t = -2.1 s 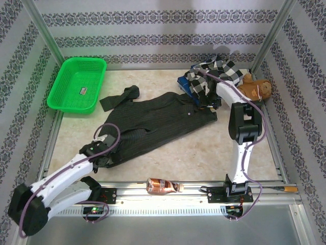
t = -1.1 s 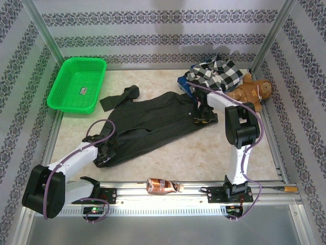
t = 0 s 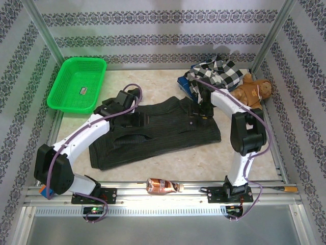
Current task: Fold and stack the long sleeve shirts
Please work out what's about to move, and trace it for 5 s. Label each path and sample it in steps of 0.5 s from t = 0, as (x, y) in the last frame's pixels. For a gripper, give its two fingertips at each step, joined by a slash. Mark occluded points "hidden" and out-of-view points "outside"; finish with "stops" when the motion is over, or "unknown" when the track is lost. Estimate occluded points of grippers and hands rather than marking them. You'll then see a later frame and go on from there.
robot's left gripper: (127, 112)/(140, 114) (118, 116)/(132, 117) (109, 117)/(124, 117) (107, 122)/(123, 122) (107, 123)/(122, 122) (104, 125)/(120, 124) (96, 128)/(112, 124) (96, 125)/(111, 120) (110, 126)/(124, 121) (108, 139)/(121, 134) (104, 144)/(118, 139)
robot's right gripper: (199, 113)/(210, 114) (197, 120)/(206, 121) (200, 122)/(200, 122) (199, 119)/(201, 119) (198, 121)/(202, 121) (199, 120)/(199, 120) (194, 94)/(194, 94) (205, 105)/(205, 105) (215, 126)/(215, 126) (220, 132)/(220, 133) (220, 134)/(226, 135)

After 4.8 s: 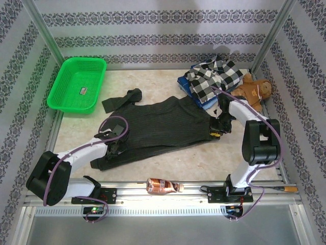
dark pinstriped long sleeve shirt: (150, 130) (150, 130) (151, 130) (155, 136) (157, 141) stops
robot's left gripper: (105, 144)/(118, 139) (102, 138)/(116, 133) (103, 145)/(117, 142) (96, 154)/(111, 150) (95, 135)/(112, 130) (119, 100)/(132, 105) (122, 98)/(128, 102) (120, 82)/(122, 84) (114, 87)/(128, 92) (100, 106)/(114, 103) (106, 103)/(116, 101)
robot's right gripper: (221, 133)/(222, 133) (220, 119)/(231, 119) (203, 128)/(210, 127) (205, 141)/(213, 140) (203, 146)/(216, 145) (193, 121)/(209, 121) (196, 126)/(212, 126) (194, 127)/(210, 127) (194, 130)/(210, 130) stops

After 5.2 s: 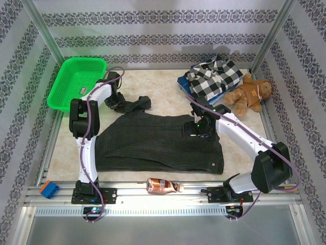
robot's left gripper: (110, 101)/(113, 101) (116, 78)/(117, 78) (111, 42)/(112, 42) (110, 45)/(111, 44) (95, 49)/(96, 49) (103, 65)/(104, 65) (144, 69)/(144, 69) (162, 64)/(162, 64) (143, 56)/(149, 42) (125, 63)/(139, 59) (136, 90)/(145, 91)
robot's right gripper: (192, 130)/(209, 130) (191, 128)/(208, 129) (191, 127)/(208, 128) (189, 128)/(206, 128) (191, 129)/(207, 129) (191, 128)/(207, 128) (195, 132)/(212, 133) (195, 132)/(211, 133) (188, 134)/(204, 135) (183, 126)/(200, 128) (164, 96)/(176, 101)

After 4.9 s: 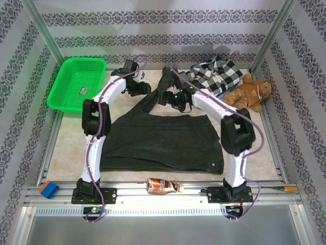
robot's left gripper: (136, 87)/(144, 88) (137, 87)/(144, 89) (140, 92)/(141, 92) (128, 90)/(128, 90) (131, 93)/(132, 93) (131, 88)/(132, 88) (131, 90)/(140, 89) (136, 85)/(147, 82) (111, 91)/(127, 87) (115, 94)/(125, 90) (121, 86)/(123, 86)
robot's right gripper: (167, 98)/(180, 102) (158, 94)/(166, 98) (163, 97)/(164, 98) (164, 95)/(164, 95) (152, 90)/(159, 95) (147, 88)/(150, 90) (138, 85)/(144, 91) (169, 86)/(176, 92) (171, 99)/(181, 105) (171, 100)/(183, 105) (167, 106)/(179, 110)

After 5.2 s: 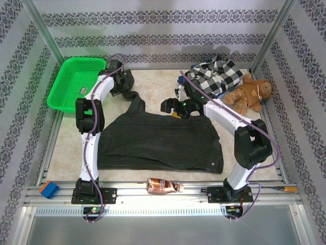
robot's left gripper: (115, 86)/(115, 86) (114, 58)/(115, 59) (150, 70)/(154, 72) (110, 73)/(126, 75) (103, 129)/(115, 127) (103, 126)/(117, 121) (121, 91)/(132, 92) (128, 75)/(139, 75) (125, 88)/(136, 83) (127, 87)/(135, 80) (128, 71)/(128, 71)
robot's right gripper: (166, 106)/(179, 110) (170, 110)/(182, 114) (173, 115)/(185, 120) (170, 117)/(184, 120) (185, 129)/(199, 130) (188, 127)/(203, 128) (156, 88)/(169, 90) (164, 90)/(175, 94) (163, 88)/(174, 91) (164, 91)/(175, 95) (165, 97)/(175, 101)

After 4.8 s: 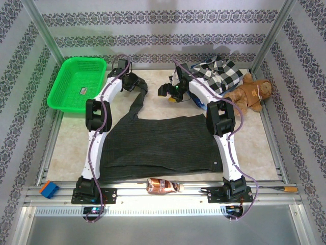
dark pinstriped long sleeve shirt: (154, 144) (154, 144) (153, 143) (153, 143) (153, 144) (154, 144) (154, 144) (154, 143) (154, 138) stops
robot's left gripper: (130, 79)/(132, 77) (124, 62)/(124, 62) (116, 40)/(117, 40) (112, 49)/(113, 49) (97, 59)/(98, 59) (101, 62)/(101, 62) (106, 63)/(106, 63) (112, 49)/(112, 49) (108, 37)/(108, 36) (111, 35)/(111, 35) (97, 44)/(108, 38)
robot's right gripper: (164, 93)/(175, 97) (165, 98)/(175, 101) (162, 97)/(173, 101) (161, 98)/(172, 101) (155, 98)/(165, 101) (132, 95)/(140, 98) (131, 96)/(137, 98) (139, 106)/(146, 108) (139, 103)/(146, 105) (140, 99)/(140, 99) (153, 105)/(153, 105)

